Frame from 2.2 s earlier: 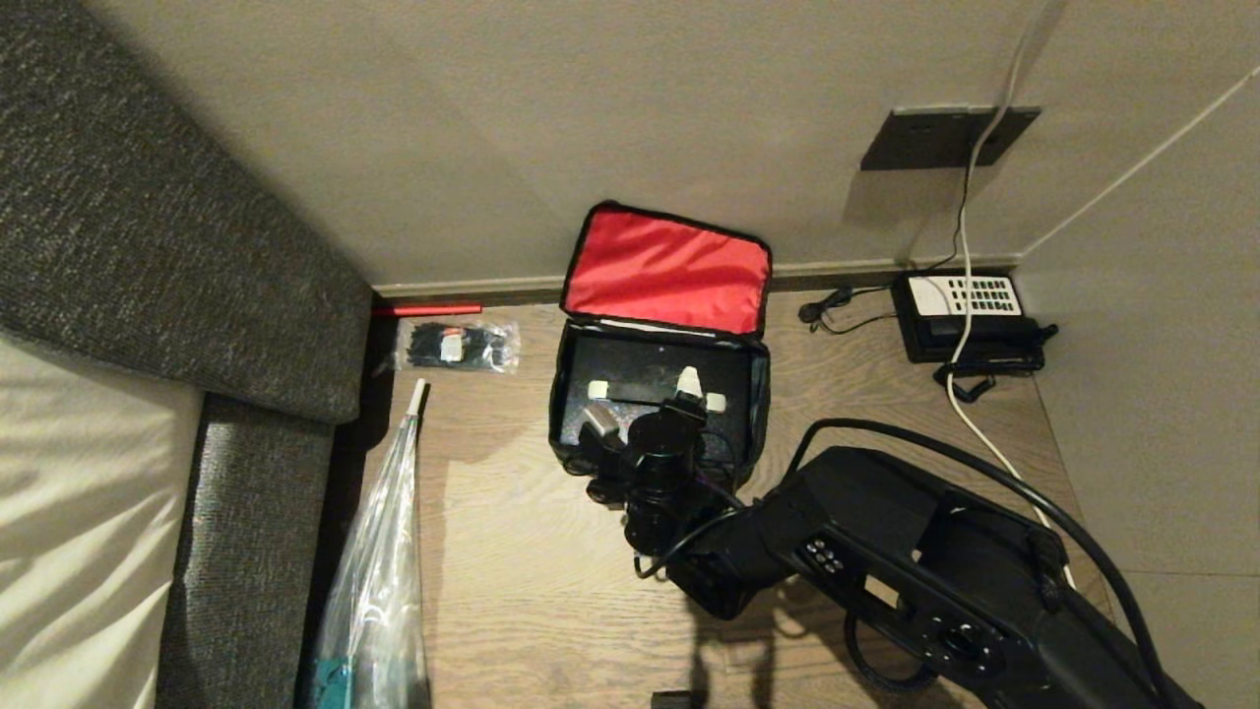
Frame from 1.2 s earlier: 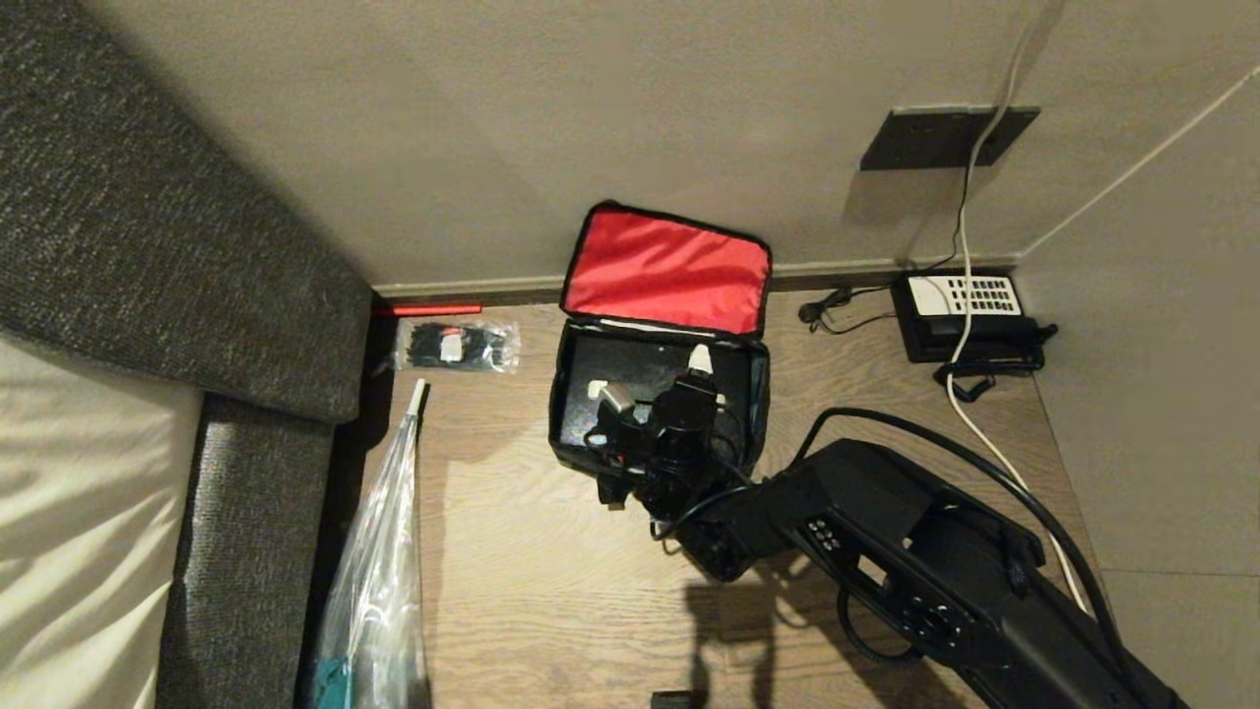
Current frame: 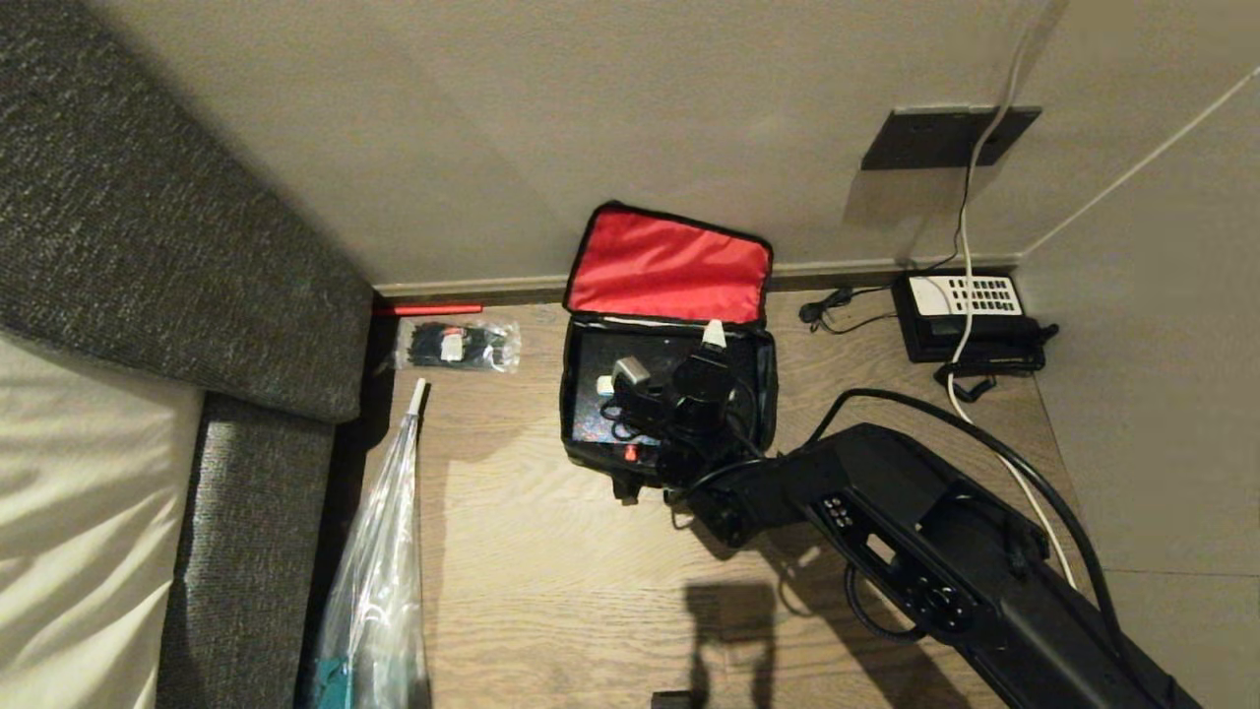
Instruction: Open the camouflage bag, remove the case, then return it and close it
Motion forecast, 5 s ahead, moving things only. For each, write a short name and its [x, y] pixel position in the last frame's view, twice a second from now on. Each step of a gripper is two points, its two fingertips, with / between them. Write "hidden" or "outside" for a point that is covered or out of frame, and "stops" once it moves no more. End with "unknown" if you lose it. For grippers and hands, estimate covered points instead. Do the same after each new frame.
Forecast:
robot's right gripper: [698, 376]/[723, 322] [679, 384]/[707, 330] [667, 391]/[693, 337] [684, 388]/[709, 334] [687, 376]/[715, 321] [681, 379]/[711, 323] stops

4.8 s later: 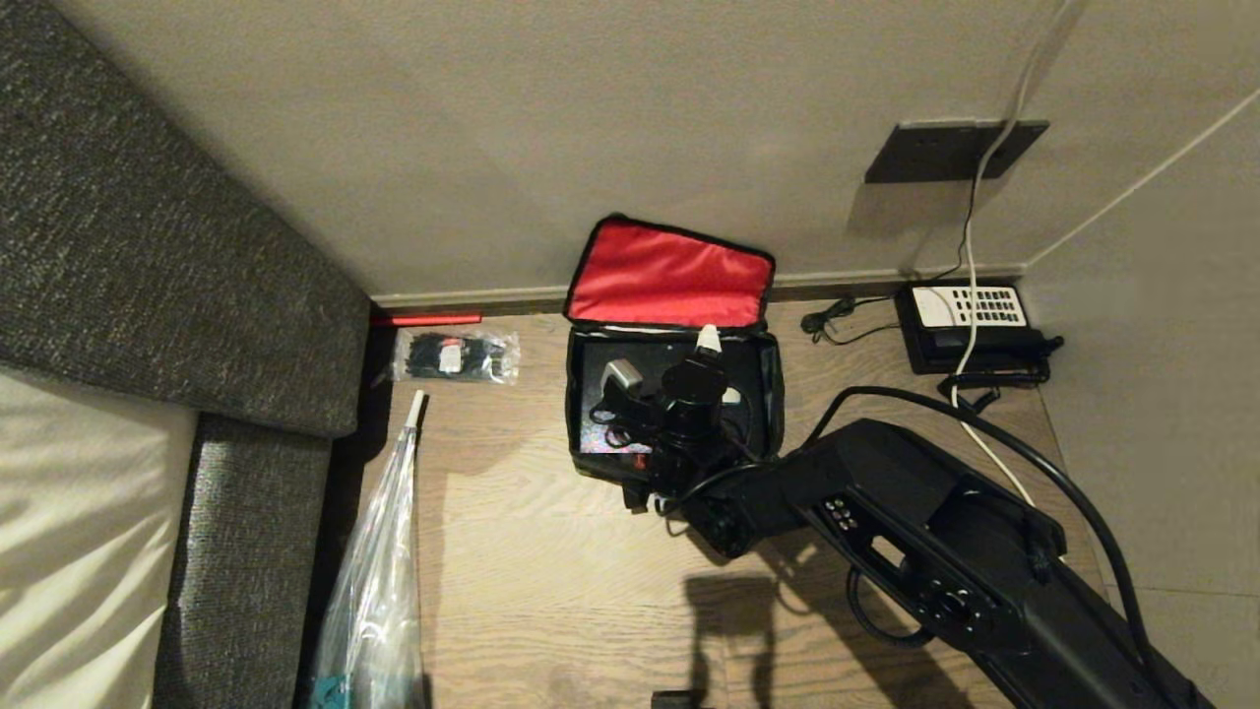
robot's right gripper: [678, 382]/[707, 325] [678, 381]/[707, 325] [678, 381]/[707, 325] [685, 373]/[711, 317] [675, 381]/[698, 329] [680, 384]/[700, 333] [695, 368]/[716, 317] [698, 365]/[719, 313] [701, 363]/[714, 331] [704, 353]/[706, 348] [701, 352]/[703, 348]

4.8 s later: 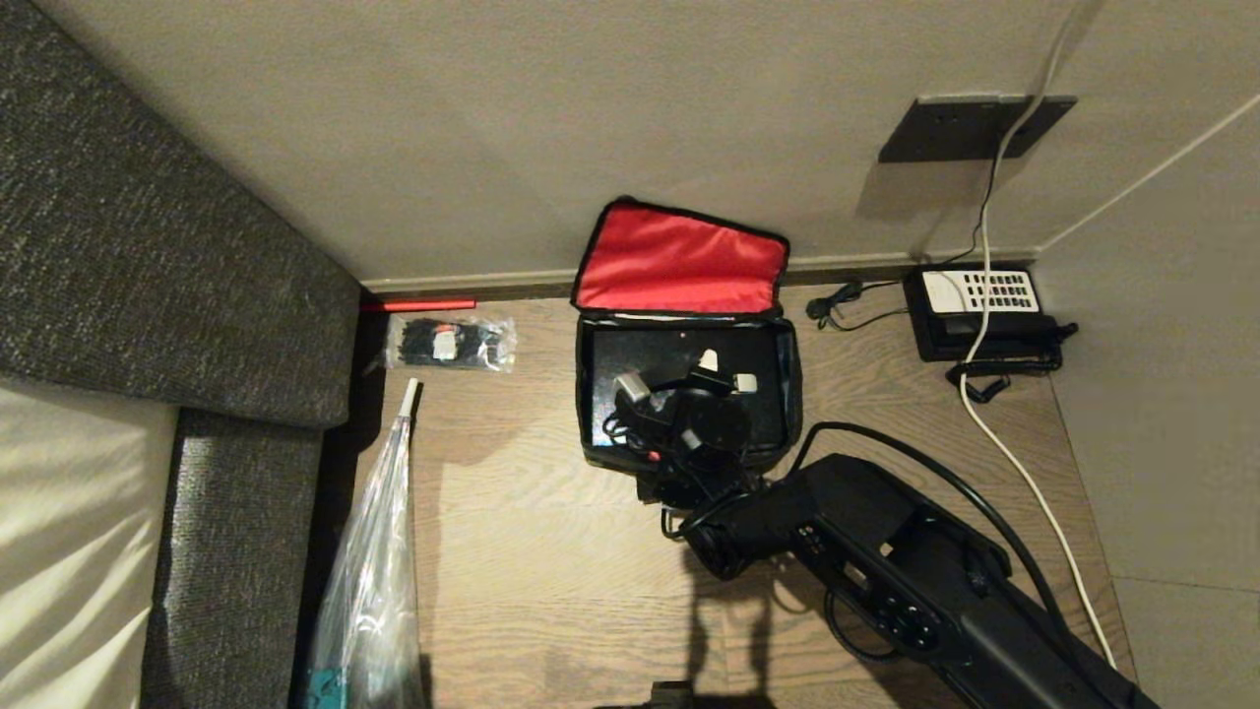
black case with handle: [687, 388] [683, 382] [682, 369] [681, 355] [684, 359] [685, 353] [688, 347] [695, 339] [692, 337] [692, 333] [696, 324]
robot's right gripper: [703, 354]/[705, 349] [693, 341]/[696, 336] [684, 304]/[687, 299] [684, 298]/[688, 292] [692, 309]/[696, 304] [693, 297]/[698, 292] [690, 291]/[695, 286] [701, 280]/[707, 275] [696, 281]/[702, 276] [698, 263]/[704, 257] [701, 252]/[707, 247]

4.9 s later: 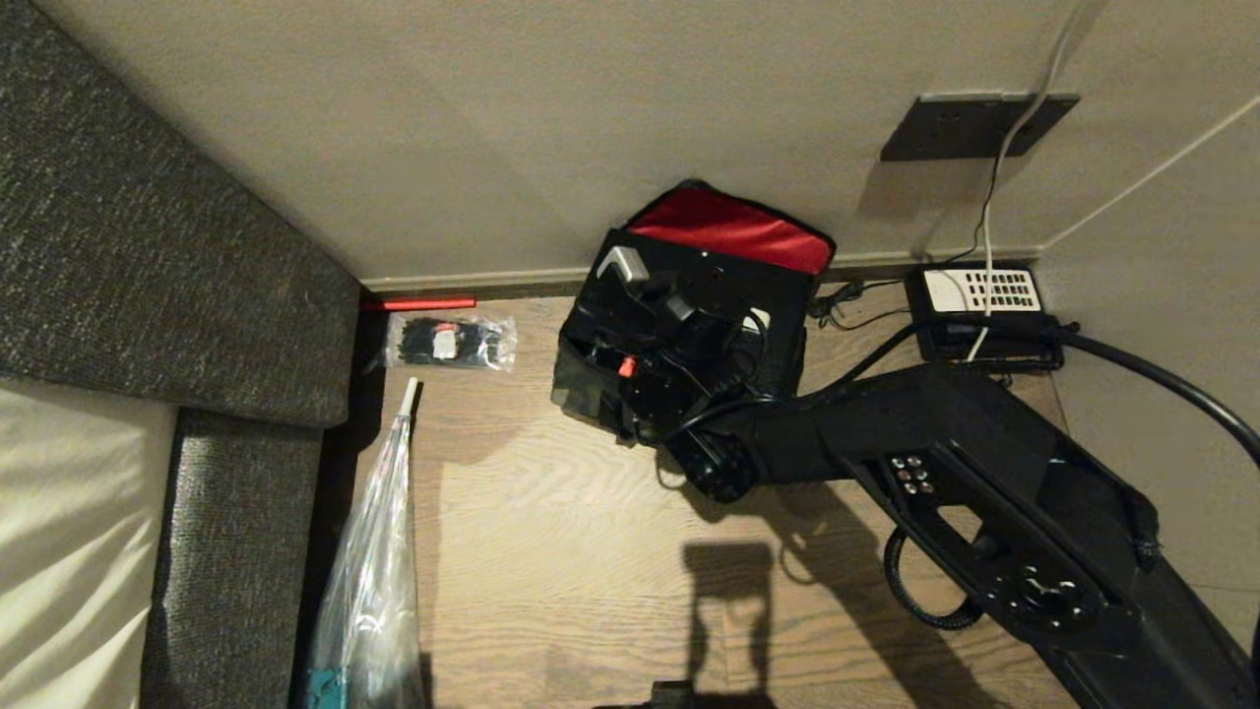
black case with handle: [695, 325] [700, 318] [705, 310] [715, 302] [738, 294] [764, 291] [789, 290] [814, 288] [840, 288] [900, 293] [963, 340]
robot's right gripper: [701, 256]/[707, 250] [707, 233]/[714, 226] [717, 224]/[723, 217] [735, 218]/[741, 210] [761, 215]/[768, 208] [790, 216]/[798, 209] [818, 211]/[826, 203] [854, 210]/[863, 202] [884, 210]/[894, 202] [949, 216]/[960, 208] [1077, 275]/[1088, 268]

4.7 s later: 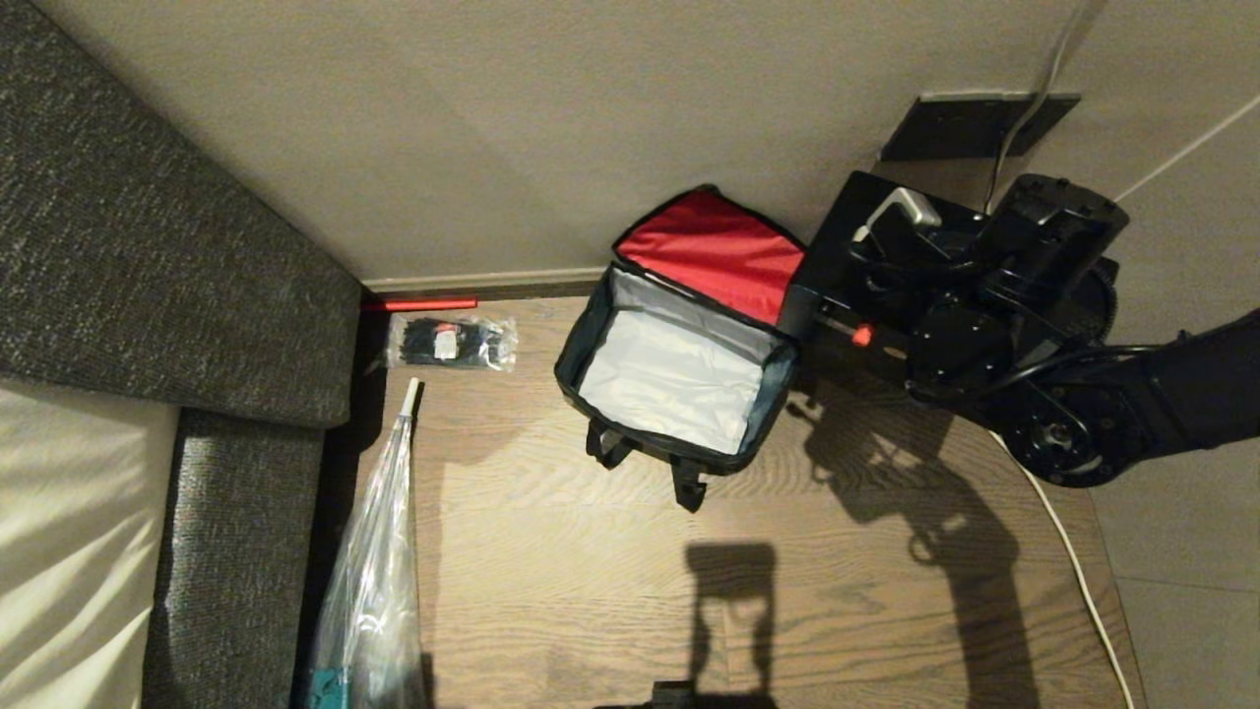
black case with handle: [945, 297] [978, 377] [956, 410] [939, 429] stops
robot's right gripper: [1027, 231]/[1038, 223] [1054, 321]/[1063, 315] [1000, 405]/[1020, 389] [954, 479]/[990, 433] [1038, 398]/[1040, 396] outside outside outside outside stops

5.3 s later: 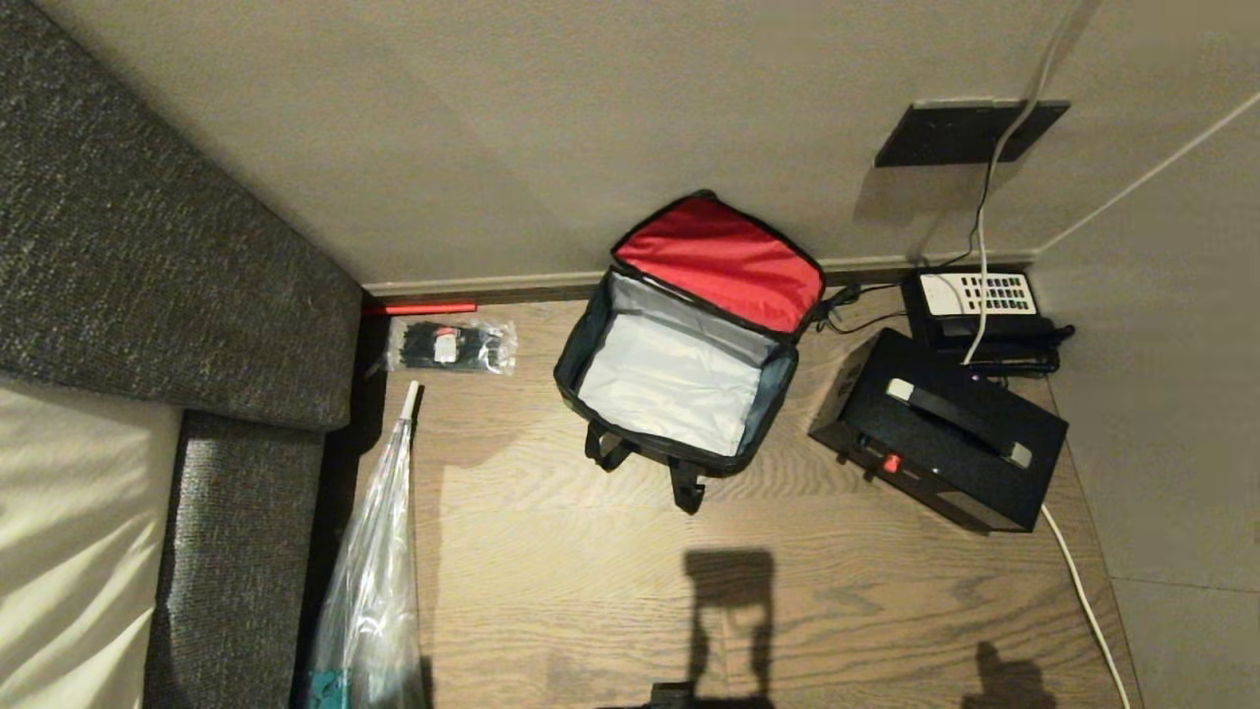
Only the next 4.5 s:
robot's right gripper: outside outside outside outside outside outside outside outside [1184, 450]/[1186, 451] [1007, 420]/[1025, 425]

